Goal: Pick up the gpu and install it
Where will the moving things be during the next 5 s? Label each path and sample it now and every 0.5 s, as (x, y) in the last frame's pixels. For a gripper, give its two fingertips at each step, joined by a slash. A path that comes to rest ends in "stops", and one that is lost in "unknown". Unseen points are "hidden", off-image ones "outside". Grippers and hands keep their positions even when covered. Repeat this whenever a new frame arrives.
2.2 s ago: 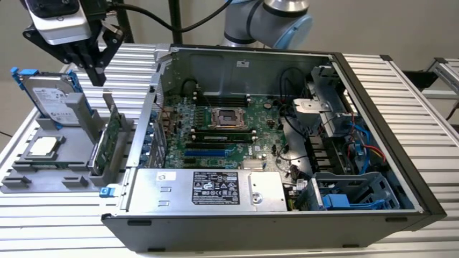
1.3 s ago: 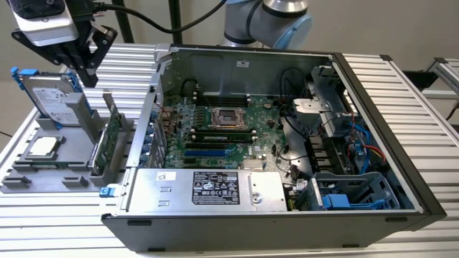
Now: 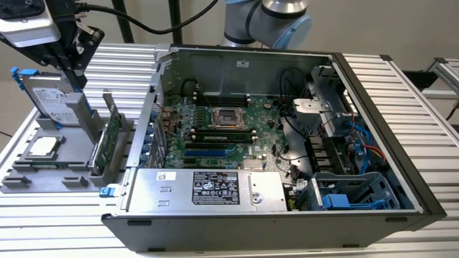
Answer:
gripper: (81, 86)/(81, 86) (76, 86)/(76, 86) (73, 86)/(73, 86) (71, 86)/(71, 86) (71, 86)/(71, 86) (71, 86)/(71, 86) (95, 81)/(38, 78) stops

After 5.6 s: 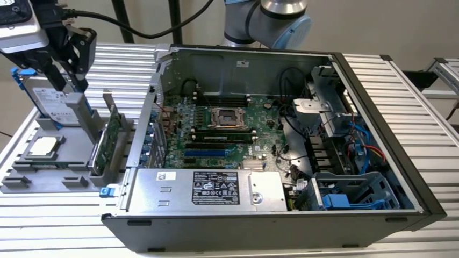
gripper: (97, 84)/(40, 82) (97, 85)/(41, 82) (97, 86)/(41, 83) (98, 87)/(42, 84) (99, 88)/(43, 85) (100, 89)/(44, 87) (101, 90)/(45, 89) (101, 91)/(46, 91) (102, 92)/(47, 92) stops

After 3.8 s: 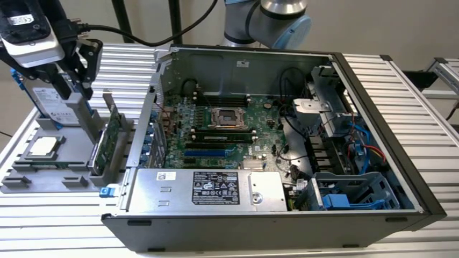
gripper: (102, 92)/(46, 92) (103, 93)/(47, 93) (103, 94)/(48, 94) (104, 96)/(49, 96) (104, 97)/(50, 97) (105, 98)/(51, 98) (105, 99)/(51, 99) (105, 100)/(52, 100) stops

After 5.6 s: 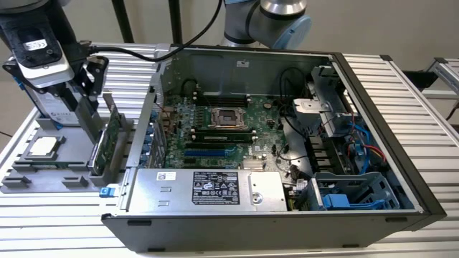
gripper: (107, 104)/(54, 104) (107, 105)/(55, 105) (108, 106)/(56, 106) (108, 107)/(56, 107) (109, 109)/(57, 108) (109, 110)/(58, 110) (109, 111)/(58, 111) (109, 112)/(58, 112) stops

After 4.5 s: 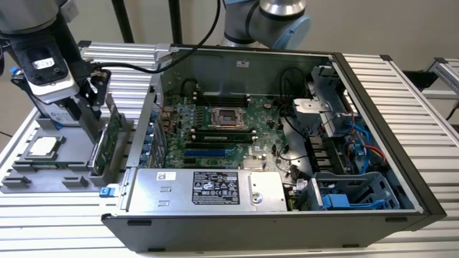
gripper: (109, 114)/(59, 114) (110, 115)/(59, 115) (110, 116)/(60, 116) (111, 117)/(61, 118) (111, 120)/(61, 120) (111, 121)/(62, 122) (111, 123)/(62, 123) (111, 124)/(62, 124) stops

